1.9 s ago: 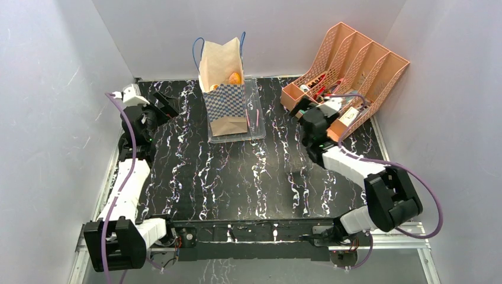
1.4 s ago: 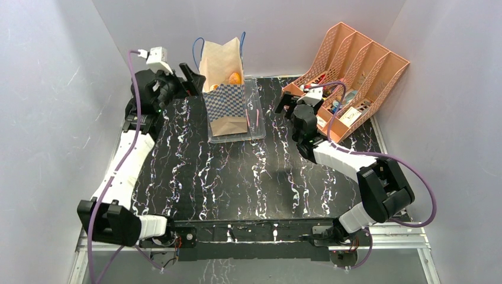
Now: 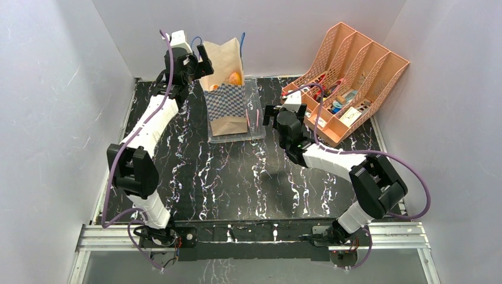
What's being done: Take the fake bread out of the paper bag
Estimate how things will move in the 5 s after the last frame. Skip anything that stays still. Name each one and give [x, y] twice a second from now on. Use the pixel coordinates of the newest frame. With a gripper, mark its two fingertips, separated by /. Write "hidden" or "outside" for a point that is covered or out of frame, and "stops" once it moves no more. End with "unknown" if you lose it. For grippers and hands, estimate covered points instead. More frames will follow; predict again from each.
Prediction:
checkered paper bag: [224, 88] [223, 87] [224, 84] [222, 71] [213, 65] [209, 77] [206, 94] [198, 94] [189, 94] [198, 102] [210, 111]
oval bread slice: [213, 89] hidden hidden [209, 77] [202, 77] [198, 89] [195, 104] [188, 104] [182, 103] [189, 109] [198, 117]
pink tongs: [253, 119] [253, 119] [253, 119] hidden hidden hidden hidden hidden [258, 112] [264, 105] [263, 107]
round bread bun: [235, 79] [234, 79] [236, 76] [231, 66] [222, 59] [215, 69] [210, 84] [200, 85] [190, 83] [206, 90] [225, 100]
long yellow bread roll: hidden hidden hidden [223, 73] [214, 67] [207, 76] [201, 89] [191, 90] [182, 90] [197, 96] [213, 104]
golden twisted pastry: hidden hidden hidden [217, 82] [209, 82] [201, 89] [192, 96] [183, 97] [176, 97] [187, 101] [200, 106]
robot's left gripper: [190, 67]/[209, 62] [206, 73]/[206, 73] [208, 68]/[208, 68] [204, 51]/[204, 51] [188, 53]/[188, 53] [182, 72]/[182, 72] [172, 73]/[172, 73] [161, 80]/[161, 80] [160, 84]/[160, 84] [175, 81]/[175, 81] [185, 87]/[185, 87]
robot's right gripper: [268, 109]/[289, 110] [264, 110]/[284, 109] [253, 120]/[274, 117] [246, 124]/[266, 120] [243, 128]/[262, 124] [242, 128]/[259, 124] [245, 129]/[253, 127] [250, 129]/[253, 128] [259, 121]/[262, 121] [270, 109]/[274, 109] [253, 135]/[256, 134]

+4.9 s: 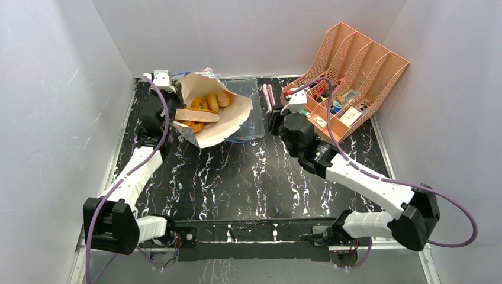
checkered paper bag: [209, 110] [212, 116] [218, 130] [218, 132] [218, 132] [217, 131] [217, 131] [217, 131] [217, 130] stops
oval bread slice: [197, 115] [201, 121] [202, 133] [203, 134] [203, 133] [203, 131] stops
pink tongs: [270, 99] [239, 134] [216, 141] [213, 140] [212, 138] [211, 137] [210, 137] [208, 137] [204, 137] hidden hidden
round bread bun: [224, 98] [228, 108] [232, 118] [233, 122] [232, 122] [232, 123] [232, 123] [232, 123] [232, 123] [232, 121] [233, 119]
long yellow bread roll: [213, 102] [216, 109] [220, 116] [221, 120] [222, 120] [222, 120] [222, 121] [221, 120] stops
golden twisted pastry: [199, 105] [203, 110] [207, 119] [209, 123] [210, 122] [211, 121] stops
robot's left gripper: [179, 83]/[179, 83] [188, 90]/[188, 90] [196, 97]/[196, 97] [204, 105]/[204, 105] [206, 103]/[206, 103] [208, 101]/[208, 101] stops
robot's right gripper: [268, 114]/[272, 113] [241, 148]/[245, 147] [226, 158]/[230, 157] [220, 160]/[226, 157] [226, 160]/[231, 156] [223, 156]/[228, 152] [222, 156]/[227, 153] [223, 157]/[228, 153] [220, 154]/[225, 150] [219, 149]/[225, 144] [222, 146]/[223, 144]

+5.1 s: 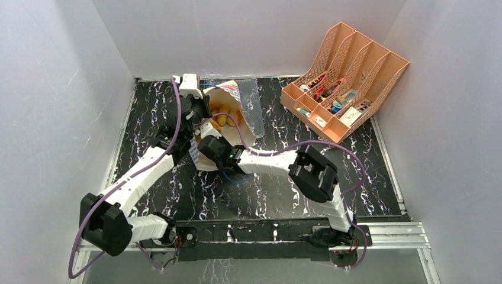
checkered paper bag: [218, 126] [216, 122] [213, 118] [201, 110] [190, 109] [185, 112] [183, 121] [182, 130] [183, 135] stops
oval bread slice: [204, 127] [203, 122] [203, 117] [209, 109] [216, 94] [221, 73] [229, 68] [228, 74] [219, 84] [218, 90] [220, 92]
pink tongs: hidden [209, 126] [212, 123] [223, 122] [232, 115] [237, 99] [240, 88] [236, 87] [228, 96] [227, 100] [228, 102]
round bread bun: [233, 118] [231, 113] [232, 109] hidden [199, 106] [196, 108] [195, 114] [196, 120] [197, 124] stops
long yellow bread roll: [223, 116] [220, 110] [220, 107] [203, 111] [192, 112] [186, 114] [184, 119] [184, 124] stops
golden twisted pastry: [213, 120] [209, 118] [208, 118] hidden hidden [177, 118] [175, 124] [174, 129] stops
robot's left gripper: [208, 96]/[208, 96] [201, 90]/[201, 90] [195, 90]/[195, 90] [178, 89]/[178, 89] [167, 92]/[167, 92] [162, 94]/[162, 94] [159, 100]/[159, 100] [158, 107]/[158, 107] stops
robot's right gripper: [223, 147]/[225, 145] [228, 145]/[229, 144] [232, 141]/[233, 140] [240, 140]/[242, 138] [245, 131]/[248, 129] [247, 115]/[249, 114] [250, 100]/[252, 99] [234, 96]/[237, 96] [229, 106]/[231, 106] [229, 110]/[232, 110] [230, 113]/[234, 113]

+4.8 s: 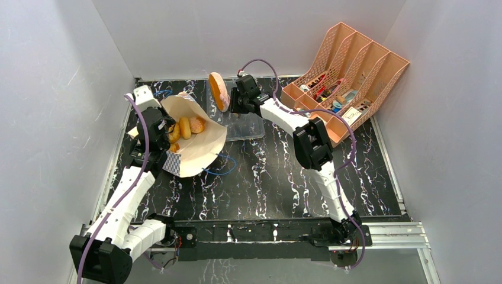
pink tongs: [227, 101] [230, 102] [233, 103] [233, 106] [232, 109] [232, 111] [231, 114] [234, 117] [240, 121] [236, 133] [234, 142]
robot's right gripper: [229, 110]/[233, 110] [231, 115]/[236, 115] [235, 115]/[240, 115] [234, 115]/[240, 116] [236, 117]/[242, 117] [229, 120]/[236, 120] [236, 123]/[239, 123] [240, 123]/[240, 123] [243, 121]/[243, 121] [249, 134]/[249, 134] [243, 145]/[245, 145]

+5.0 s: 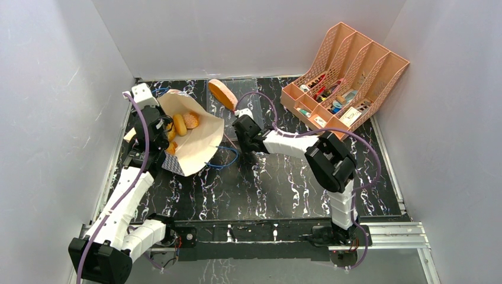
checkered paper bag: [180, 133] [180, 133] [180, 133] [179, 134] [178, 135] [178, 139] [177, 143] [178, 145] [181, 146] [186, 147] [186, 148]
pink tongs: [235, 142] [234, 140] [234, 140] [233, 141] [231, 142] [236, 132] [238, 128] [223, 144] [201, 159] [187, 161] hidden
round bread bun: [191, 120] [191, 120] [192, 121] [191, 122] [189, 123] [190, 127] [192, 131] [192, 131] [195, 131] [202, 132] [202, 134]
long yellow bread roll: [180, 124] [180, 124] [180, 124] [179, 126] [178, 127] [178, 131] [179, 134] [180, 134] [182, 134] [187, 134] [189, 135]
golden twisted pastry: [170, 133] [170, 133] [170, 133] [170, 134] [169, 135] [169, 139] [169, 142] [170, 143] [172, 144] [176, 147] [177, 147]
robot's left gripper: [153, 107]/[153, 107] [153, 107]/[153, 107] [153, 107]/[153, 107] [153, 108]/[153, 108] [152, 109]/[152, 109] [153, 114]/[153, 114] [163, 118]/[163, 118] [166, 118]/[166, 118] [170, 119]/[170, 119] [173, 121]/[173, 121] [173, 122]/[173, 122]
robot's right gripper: [244, 147]/[248, 146] [242, 146]/[249, 143] [240, 156]/[252, 147] [236, 154]/[247, 145] [238, 154]/[241, 151] [243, 144]/[246, 142] [249, 141]/[253, 139] [222, 165]/[225, 163] [203, 173]/[207, 170] [193, 175]/[197, 173] [194, 169]/[198, 167]

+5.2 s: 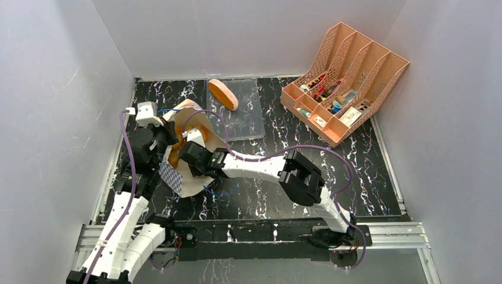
checkered paper bag: [186, 148] [187, 147] [187, 147] [187, 147] [187, 147] [187, 147] [187, 147] [187, 147] [187, 145] [182, 142] [180, 140]
robot's right gripper: [195, 168]/[199, 166] [204, 167]/[207, 165] [205, 164]/[209, 163] [202, 164]/[206, 162] [201, 163]/[206, 160] [198, 159]/[204, 157] [196, 155]/[199, 154] [201, 158]/[204, 157] [204, 163]/[207, 161] [203, 164]/[207, 162] [207, 156]/[211, 154]

